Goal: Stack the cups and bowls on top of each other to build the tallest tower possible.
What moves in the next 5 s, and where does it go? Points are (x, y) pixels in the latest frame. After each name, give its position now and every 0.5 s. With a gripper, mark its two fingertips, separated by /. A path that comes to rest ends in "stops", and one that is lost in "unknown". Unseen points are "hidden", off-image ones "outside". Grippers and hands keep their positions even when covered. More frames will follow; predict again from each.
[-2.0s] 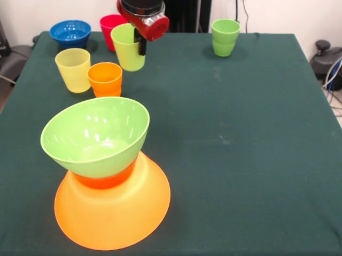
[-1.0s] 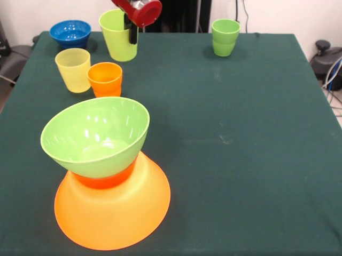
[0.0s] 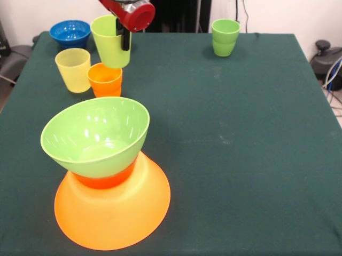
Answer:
light green cup: (111, 41) (104, 47) (100, 53) (103, 60) (110, 74) (112, 76) (117, 87) (116, 112) stops
gripper: (123, 48)/(123, 48) (114, 54)/(114, 54) (111, 59)/(111, 59) (113, 63)/(113, 63) (121, 72)/(110, 59) (117, 69)/(112, 63) (114, 67)/(114, 67) (113, 67)/(113, 67) (113, 67)/(113, 67) (112, 71)/(112, 71) (112, 83)/(112, 83)

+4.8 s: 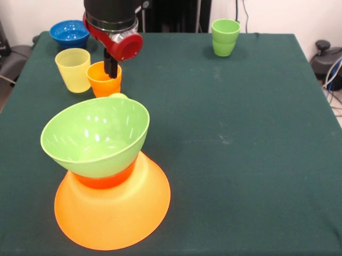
gripper: (111, 75)/(111, 75) (114, 91)/(114, 91) (113, 94)/(113, 94) (111, 94)/(111, 94) (108, 95)/(108, 95) (98, 95)/(98, 95) (90, 98)/(90, 98) (78, 111)/(78, 111) (80, 115)/(80, 115) (86, 111)/(86, 111) (92, 108)/(92, 108)

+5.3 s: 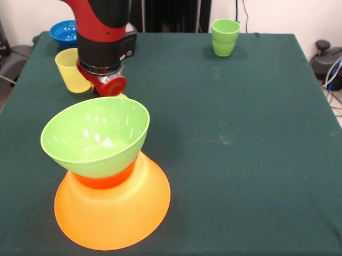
light green cup: (118, 113) (142, 110) (153, 109) (161, 109) (166, 108) (169, 108) (168, 108) (157, 109) (144, 110) (133, 110) (129, 110)
gripper: (99, 110)/(99, 110) (116, 113)/(116, 113) (131, 111)/(131, 111) (140, 107)/(140, 107) (142, 102)/(142, 102) (157, 101)/(157, 101) (168, 100)/(168, 100) (174, 95)/(174, 95) (170, 96)/(170, 96) (136, 89)/(136, 89) (81, 80)/(81, 80)

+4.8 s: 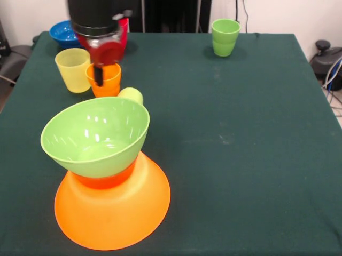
light green cup: (129, 110) (130, 110) (133, 110) (135, 110) (137, 110) (137, 110) (139, 110) (157, 108) (181, 103) (194, 97) (202, 94)
gripper: (101, 84)/(101, 84) (65, 77)/(65, 77) (63, 83)/(63, 83) (68, 103)/(68, 103) (84, 108)/(84, 108) (93, 111)/(93, 111) (109, 115)/(109, 115) (134, 116)/(134, 116) (153, 117)/(153, 117) (156, 118)/(156, 118) (165, 114)/(165, 114)

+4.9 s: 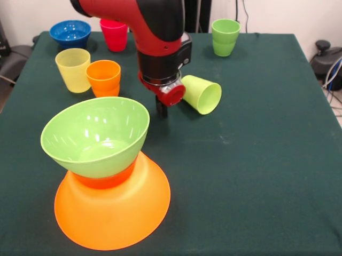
light green cup: (201, 94) (207, 91) (212, 87) (215, 83) (217, 79) stops
gripper: (162, 116)/(162, 116) (181, 108)/(181, 108) (192, 102)/(192, 102) (200, 100)/(187, 89) (223, 93)/(209, 83) (237, 80)/(224, 68) (254, 61)/(242, 48) (259, 71)/(247, 57) (248, 92)/(239, 77) (247, 90)/(239, 75) (250, 83)/(243, 67)

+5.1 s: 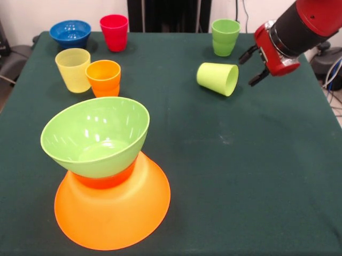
light green cup: (217, 79) (217, 79) (217, 79) (217, 79) (217, 79) (215, 78) (216, 83) (194, 87) (129, 65) (87, 39) (87, 28)
gripper: (249, 82)/(242, 66) (247, 81)/(240, 64) (242, 68)/(236, 51) (240, 68)/(234, 51) (231, 75)/(226, 58) (222, 77)/(218, 61) (218, 71)/(218, 71) (203, 76)/(203, 76) (122, 50)/(122, 50) (81, 23)/(81, 23) (94, 15)/(94, 15)

